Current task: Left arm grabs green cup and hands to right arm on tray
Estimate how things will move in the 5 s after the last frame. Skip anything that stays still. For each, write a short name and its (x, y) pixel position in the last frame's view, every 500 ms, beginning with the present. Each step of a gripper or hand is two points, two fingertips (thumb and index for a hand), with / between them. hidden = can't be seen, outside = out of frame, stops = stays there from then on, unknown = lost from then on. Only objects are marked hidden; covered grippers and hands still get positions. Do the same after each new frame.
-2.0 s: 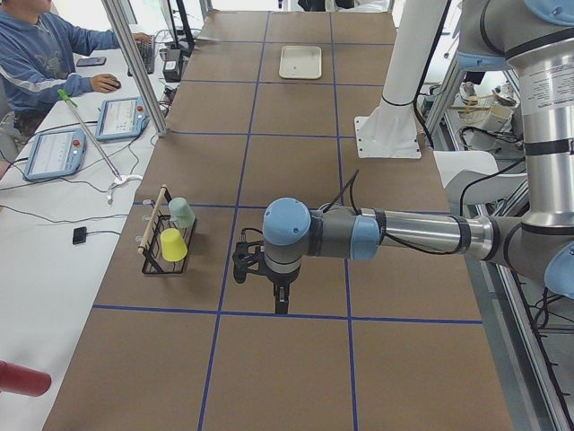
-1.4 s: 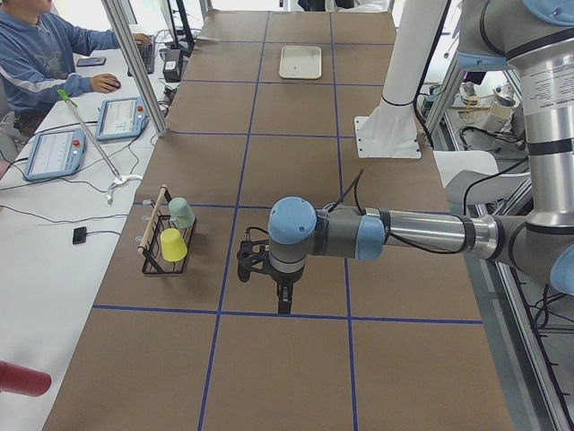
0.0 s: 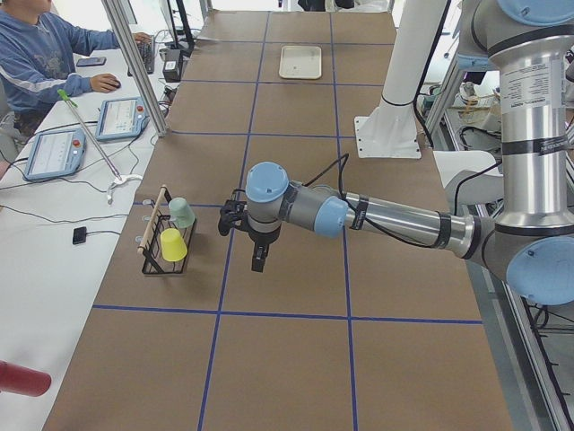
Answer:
pale green cup: (181, 213) (181, 213) (181, 213) (181, 213) (181, 213) (181, 213) (181, 213) (181, 213) (180, 211) (188, 201) (199, 189)
hand on the right: (143, 41)/(152, 40) (136, 47)/(144, 45) (130, 50)/(136, 51) (123, 53)/(127, 57) (117, 44)/(123, 45) (113, 35)/(120, 33) (116, 41)/(124, 40) (118, 44)/(126, 43) (118, 45)/(126, 44) (87, 32)/(90, 29) (47, 15)/(45, 9)
robot's left gripper: (258, 264)/(265, 236) (241, 219)/(248, 195) (219, 213)/(226, 192) (202, 214)/(210, 193) (189, 217)/(197, 197) (183, 217)/(191, 198) (177, 219)/(187, 200) (176, 217)/(186, 199) (177, 214)/(184, 200) (180, 202)/(187, 189) (195, 192)/(202, 179)

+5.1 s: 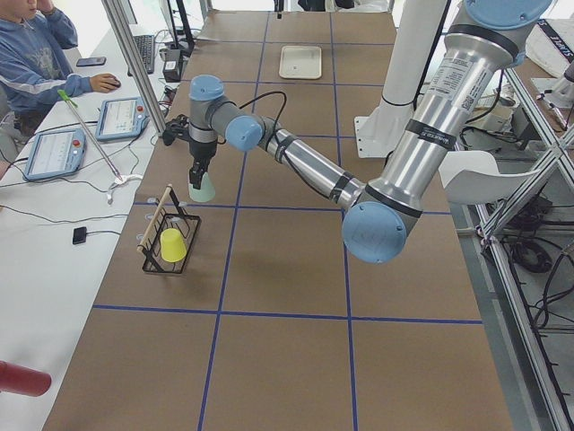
pale green cup: (201, 187) (219, 145) (238, 104) (251, 75) (262, 52) (271, 32) (269, 30) (269, 29) (273, 27) (277, 26) (280, 26)
hand on the left: (114, 78)/(121, 84) (101, 70)/(109, 75) (89, 62)/(97, 67) (85, 60)/(93, 64) (85, 60)/(93, 64) (84, 59)/(92, 64) (84, 60)/(93, 64) (88, 63)/(96, 66) (95, 69)/(103, 69) (102, 74)/(110, 72) (106, 76)/(112, 74)
hand on the right: (39, 11)/(35, 4) (56, 31)/(57, 28) (73, 51)/(80, 51) (79, 57)/(87, 57) (79, 57)/(87, 57) (80, 56)/(88, 56) (81, 56)/(89, 55) (84, 54)/(92, 51) (89, 50)/(97, 45) (94, 46)/(102, 40) (98, 45)/(106, 40)
robot's left gripper: (197, 188)/(204, 175) (215, 158)/(218, 143) (241, 108)/(239, 91) (252, 79)/(248, 61) (272, 53)/(266, 35) (274, 47)/(267, 31) (270, 46)/(262, 31) (276, 44)/(267, 29) (281, 42)/(272, 27) stops
robot's right gripper: (280, 19)/(277, 13) (275, 25)/(272, 19) (266, 44)/(265, 41) (265, 54)/(268, 55) (269, 48)/(270, 54) (269, 35)/(272, 47) (275, 26)/(279, 44) (281, 27)/(287, 48) (280, 26)/(286, 47) (280, 26)/(285, 47) (283, 27)/(287, 42)

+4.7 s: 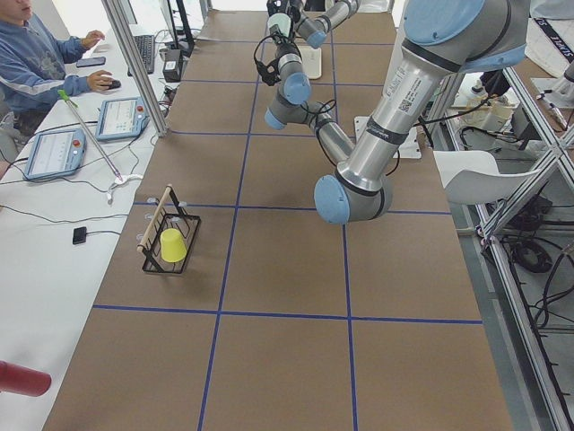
pale green cup: (279, 25) (280, 26) (282, 27) (282, 26) (283, 25) (281, 27) (277, 32) (284, 34) (292, 36) (295, 42) (298, 49)
hand on the left: (105, 76)/(112, 74) (106, 76)/(113, 74) (107, 77)/(114, 75) (110, 77)/(116, 78) (112, 78)/(119, 81) stops
robot's left gripper: (284, 41)/(275, 26) (286, 42)/(277, 28) (288, 43)/(279, 29) (290, 48)/(278, 29) (289, 48)/(277, 28) (277, 56)/(265, 34) (264, 79)/(254, 57) (257, 108)/(250, 85) (254, 118)/(247, 95) (245, 133)/(240, 110) (253, 147)/(253, 126)
robot's right gripper: (282, 27)/(286, 45) (284, 27)/(287, 41) (285, 31)/(286, 37) (286, 31)/(287, 34) (287, 32)/(287, 33) (283, 36)/(284, 37) (279, 36)/(280, 36) (290, 35)/(290, 35) (296, 35)/(296, 35) (295, 35)/(295, 34) (299, 45)/(299, 44)

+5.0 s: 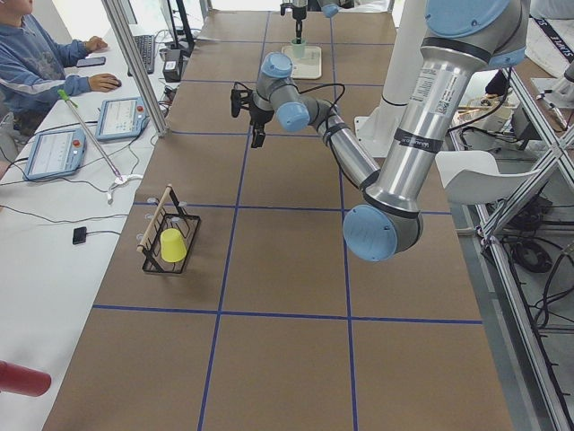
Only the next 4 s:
robot's left gripper: (253, 146)/(252, 126) (256, 147)/(256, 126) (256, 145)/(256, 124) (254, 144)/(254, 123) (252, 184)/(259, 163) (247, 253)/(259, 227) (241, 279)/(250, 248) (240, 285)/(249, 253) (242, 285)/(251, 254)
robot's right gripper: (299, 44)/(299, 44) (298, 47)/(298, 46) (297, 47)/(297, 45) (295, 39)/(295, 34) (286, 23)/(286, 16) (278, 6)/outside (280, 5)/outside stops

